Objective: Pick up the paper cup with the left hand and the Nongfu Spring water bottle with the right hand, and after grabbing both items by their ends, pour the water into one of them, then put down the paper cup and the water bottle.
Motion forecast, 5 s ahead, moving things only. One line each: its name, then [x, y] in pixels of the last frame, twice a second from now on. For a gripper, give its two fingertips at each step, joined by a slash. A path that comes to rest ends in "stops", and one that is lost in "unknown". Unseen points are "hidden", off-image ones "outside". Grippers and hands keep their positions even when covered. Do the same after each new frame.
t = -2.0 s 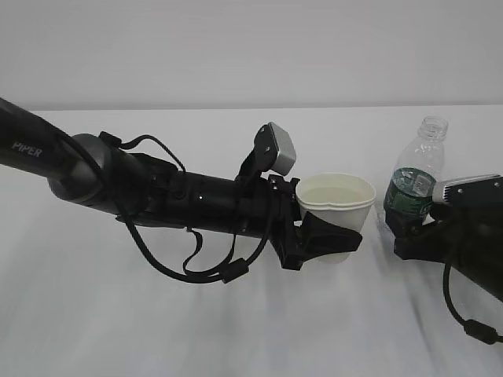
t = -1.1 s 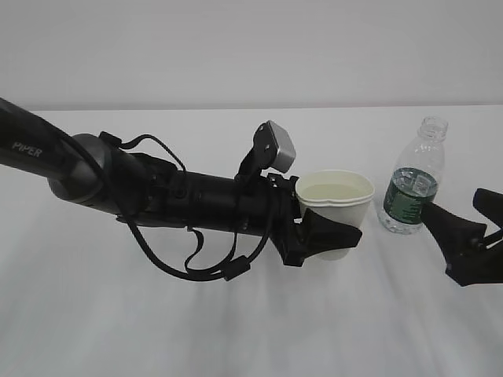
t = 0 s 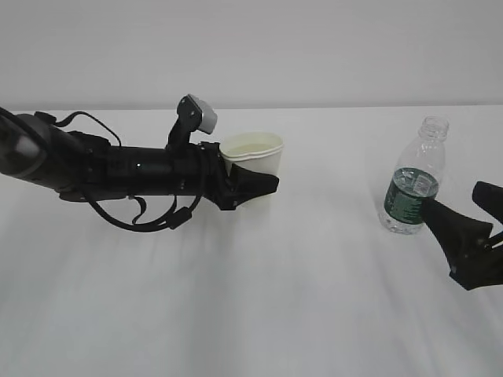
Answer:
white paper cup: [253, 163] [222, 160] [188, 170] [161, 179] [155, 181] [134, 194] [132, 192] [130, 190] stops
robot's left gripper: [268, 168]/[280, 181] [238, 163]/[250, 174] [204, 172]/[217, 182] [176, 177]/[191, 186] [169, 177]/[185, 187] [143, 191]/[162, 200] [142, 188]/[162, 197] [140, 187]/[160, 195] stops
robot's right gripper: [420, 206]/[465, 190] [420, 206]/[465, 190] [420, 206]/[465, 190] [414, 215]/[458, 199] [413, 217]/[457, 201] [411, 218]/[454, 202] [410, 220]/[452, 204] [409, 221]/[451, 205] stops

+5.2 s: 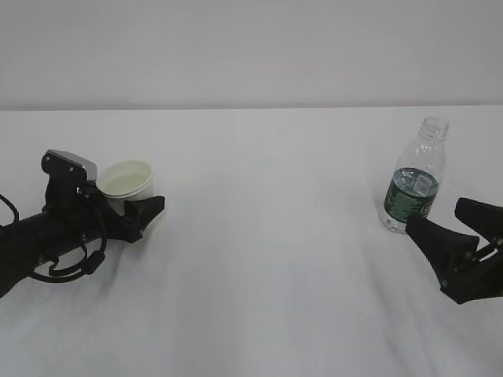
robot's left gripper: [135, 187]/[164, 198] [134, 187]/[165, 200] [122, 198]/[156, 209] [104, 209]/[138, 218] [74, 195]/[111, 206] [43, 137]/[83, 146] outside/[40, 103] outside outside outside outside
robot's right gripper: [407, 222]/[448, 206] [407, 222]/[448, 206] [407, 222]/[448, 207] [407, 220]/[447, 209] [404, 211]/[443, 202] [433, 160]/[474, 147] [454, 154]/[500, 143] [477, 128]/outside outside outside outside

